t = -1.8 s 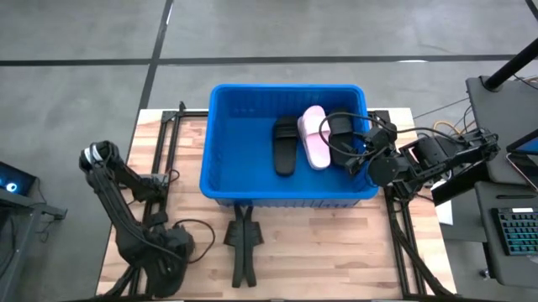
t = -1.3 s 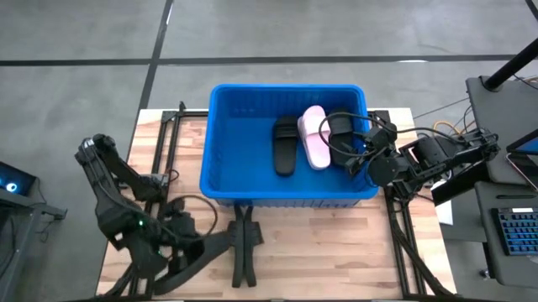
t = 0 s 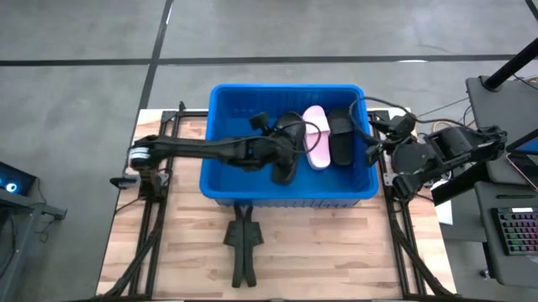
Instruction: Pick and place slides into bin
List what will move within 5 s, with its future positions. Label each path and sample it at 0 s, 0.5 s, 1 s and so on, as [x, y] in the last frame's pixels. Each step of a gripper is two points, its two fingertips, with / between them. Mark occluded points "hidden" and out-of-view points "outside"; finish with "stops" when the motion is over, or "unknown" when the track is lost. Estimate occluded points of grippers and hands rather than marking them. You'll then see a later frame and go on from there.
black slide sandal: [287, 148] [284, 137] stops
robot's left gripper: [282, 128]/[282, 128] [278, 113]/[278, 113] [278, 115]/[278, 115] [283, 115]/[283, 116] [286, 119]/[286, 119] [284, 114]/[287, 124] [285, 110]/[292, 128] [286, 109]/[294, 130] [287, 125]/[295, 149] [257, 163]/[262, 189] [231, 206]/[239, 230]
robot's right gripper: [358, 131]/[368, 123] [363, 128]/[373, 120] [362, 129]/[372, 121] [361, 131]/[371, 122] [361, 131]/[371, 122] [361, 131]/[371, 122] [361, 131]/[370, 122] [361, 131]/[370, 122] [358, 133]/[368, 124] [355, 138]/[364, 131] [345, 146]/[354, 138]

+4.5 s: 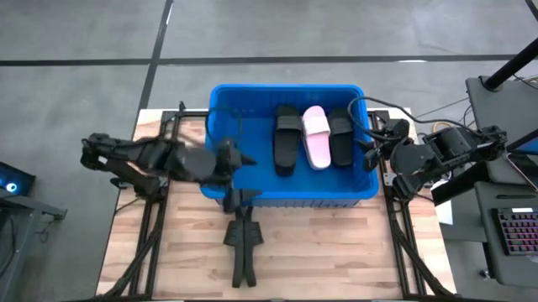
black slide sandal: [236, 244] [236, 244] [236, 244] [236, 244] [235, 244] [230, 244] [224, 245] [229, 223] [240, 186] [250, 154] [249, 146]
robot's left gripper: [257, 163]/[262, 189] [231, 206]/[239, 230] [214, 225]/[224, 247] [218, 231]/[228, 251] [219, 225]/[229, 244] [224, 231]/[227, 238] [223, 234]/[223, 234] [214, 233]/[214, 233] [218, 206]/[218, 206] [240, 132]/[240, 132] [245, 122]/[245, 122]
robot's right gripper: [355, 138]/[364, 131] [345, 146]/[354, 138] [336, 154]/[345, 145] stops

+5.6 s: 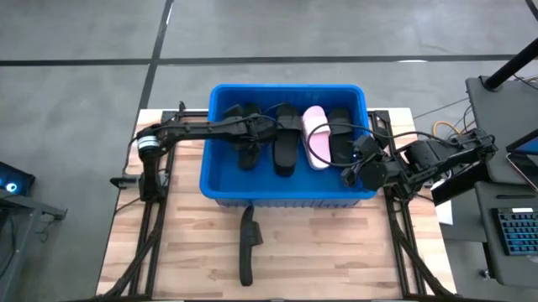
black slide sandal: [249, 137] [251, 141] [254, 144] stops
black slide sandal: [249, 244] [249, 244] [249, 244] [249, 244] [249, 244] [249, 244] [246, 245] [240, 246] [238, 244] [236, 243] [260, 236]
robot's left gripper: [242, 122]/[242, 122] [243, 117]/[246, 123] [246, 124]/[253, 138] [255, 133]/[260, 149] [262, 200]/[256, 220] [268, 236]/[261, 254] [263, 231]/[256, 248] [260, 227]/[254, 243] [245, 227]/[242, 236] [240, 229]/[240, 229] [260, 242]/[260, 243]

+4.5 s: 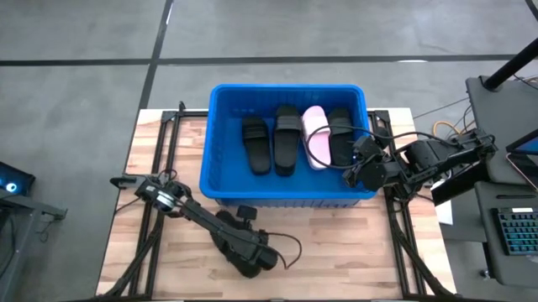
black slide sandal: [236, 243] [260, 236] [281, 220] [277, 148] [261, 128] [256, 134] stops
robot's left gripper: [240, 229]/[240, 229] [260, 242]/[260, 243] [290, 190]/[290, 190] [279, 134]/[279, 135] [264, 113]/[264, 113] [261, 120]/[261, 120] [265, 121]/[265, 121] [268, 121]/[267, 122] [272, 117]/[266, 126] [279, 116]/[270, 129] [274, 111]/[268, 126]

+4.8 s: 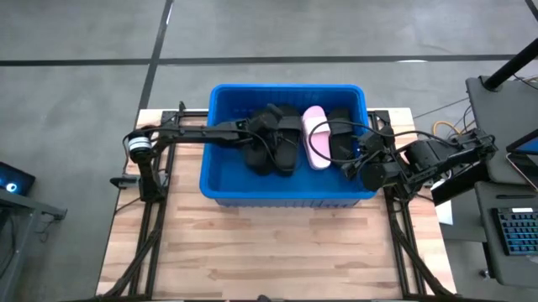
robot's left gripper: [277, 114]/[269, 128] [271, 113]/[265, 128] [278, 113]/[281, 132] [286, 148]/[288, 154] [258, 150]/[258, 150] [227, 138]/[227, 138] [212, 151]/[212, 151] [199, 151]/[199, 151] [202, 153]/[202, 153] stops
robot's right gripper: [341, 147]/[351, 138] [341, 147]/[351, 138] [340, 147]/[351, 138] [340, 147]/[350, 139] [342, 148]/[352, 138] [345, 140]/[356, 132] [346, 139]/[357, 131] [322, 169]/[330, 160] [295, 170]/[297, 159] [322, 159]/[322, 159] [346, 159]/[346, 159]

